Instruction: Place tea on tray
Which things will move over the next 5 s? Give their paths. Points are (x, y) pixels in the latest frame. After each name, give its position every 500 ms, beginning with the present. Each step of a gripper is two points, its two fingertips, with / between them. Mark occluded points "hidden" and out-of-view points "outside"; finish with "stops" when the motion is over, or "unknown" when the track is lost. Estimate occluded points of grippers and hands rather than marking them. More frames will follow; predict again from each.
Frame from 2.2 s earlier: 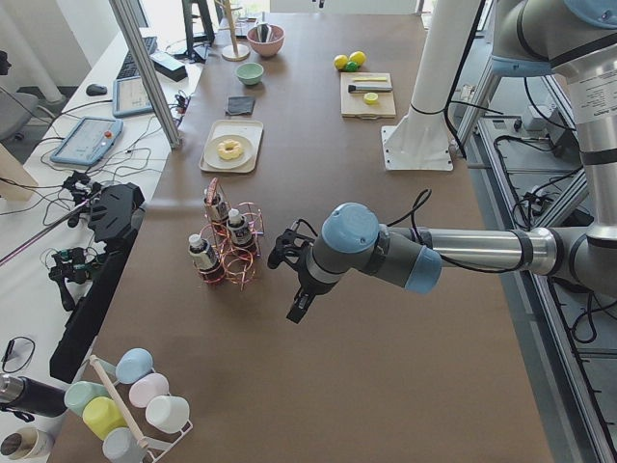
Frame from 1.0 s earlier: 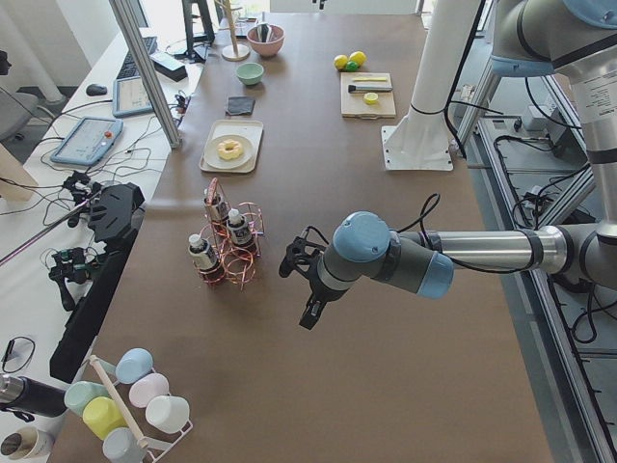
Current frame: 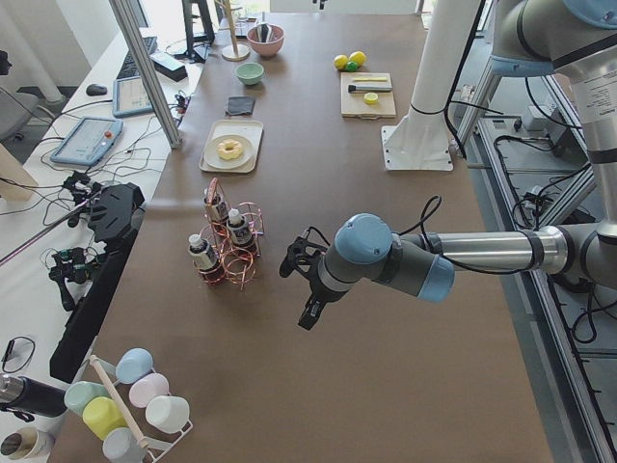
robot's left gripper: (304, 321)/(319, 290) (305, 324)/(320, 292) (303, 319)/(317, 288) (304, 313)/(316, 281) (292, 286)/(301, 255) (267, 260)/(277, 231) (254, 238)/(264, 213) (250, 230)/(259, 205) (239, 227)/(249, 204) (232, 226)/(242, 204) (229, 227)/(238, 208)

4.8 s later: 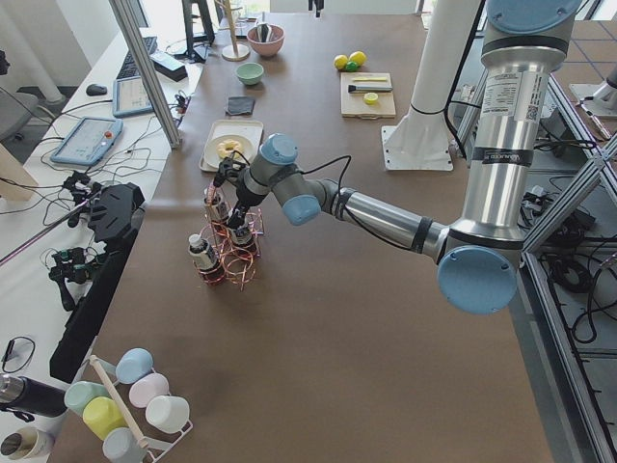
tea bottle with white cap: (241, 232) (241, 232) (240, 232) (240, 230) (240, 225) (243, 219) (250, 206) (258, 193) (275, 172) (292, 151) (307, 134)
robot's left gripper: (230, 227)/(240, 206) (229, 228)/(237, 210) (230, 224)/(234, 215) (230, 218)/(234, 210) (232, 213)/(235, 205) (233, 204)/(237, 195) (233, 194)/(237, 185) (249, 175)/(252, 166) (262, 151)/(265, 143) (279, 125)/(281, 118) (304, 118)/(305, 112)

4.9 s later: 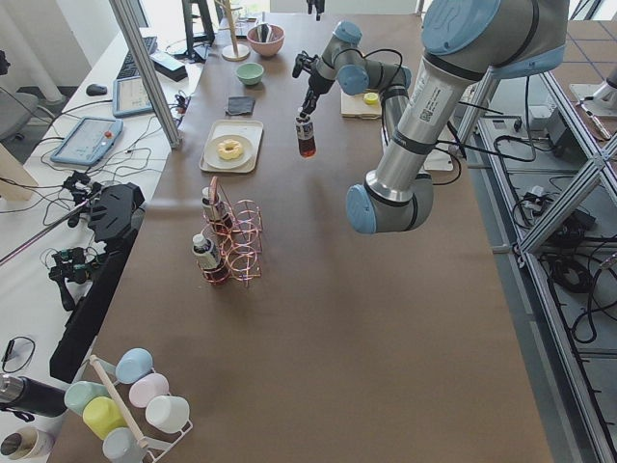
robot's left gripper: (301, 119)/(302, 113) (310, 118)/(312, 113) (312, 118)/(313, 112) (316, 119)/(320, 105) (307, 118)/(312, 103) (288, 143)/(296, 127) (274, 180)/(285, 161) (270, 211)/(283, 190) (269, 222)/(282, 200) stops
robot's right gripper: (318, 25)/(311, 19) (318, 25)/(310, 18) (318, 25)/(310, 18) (316, 25)/(308, 19) (305, 31)/(300, 26) (302, 53)/(301, 48) (314, 80)/(314, 75) (328, 99)/(327, 91) (328, 108)/(326, 99) (324, 110)/(320, 99) (321, 117)/(317, 105)

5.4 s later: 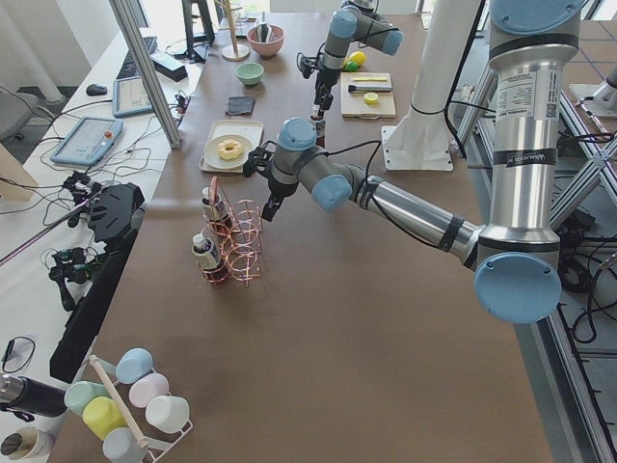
tea bottle with white cap: (317, 133) (317, 132) (306, 125) (294, 117) (281, 110) (248, 106) (233, 108) stops
robot's left gripper: (269, 220)/(282, 198) (270, 223)/(284, 201) (270, 224)/(284, 201) (270, 223)/(284, 201) (284, 234)/(297, 209) (296, 247)/(308, 220) (294, 247)/(305, 220) (293, 246)/(305, 219) (292, 245)/(304, 218) (292, 245)/(303, 218) (298, 242)/(309, 215)
robot's right gripper: (320, 118)/(317, 108) (319, 119)/(315, 109) (317, 118)/(315, 111) (314, 114)/(313, 109) (281, 92)/(280, 87) (237, 86)/(237, 81) (227, 91)/(227, 87) (228, 94)/(228, 90) (229, 95)/(229, 90) (230, 91)/(230, 81) (249, 61)/(249, 51)

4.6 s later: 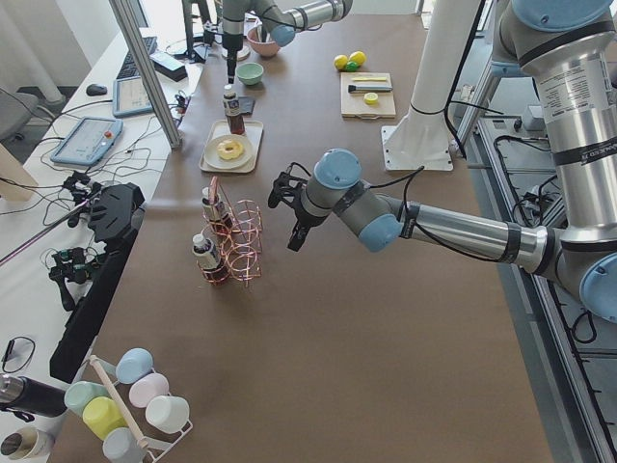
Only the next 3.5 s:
robot's left gripper: (292, 245)/(304, 218) (300, 243)/(312, 215) (303, 268)/(312, 239) (304, 289)/(312, 258) (305, 306)/(313, 274) (307, 310)/(314, 277) (300, 314)/(306, 279) (296, 307)/(305, 273)
robot's right gripper: (233, 86)/(233, 75) (257, 53)/(256, 43) (285, 27)/(280, 18) (306, 14)/(300, 7) (315, 5)/outside (315, 3)/outside stops

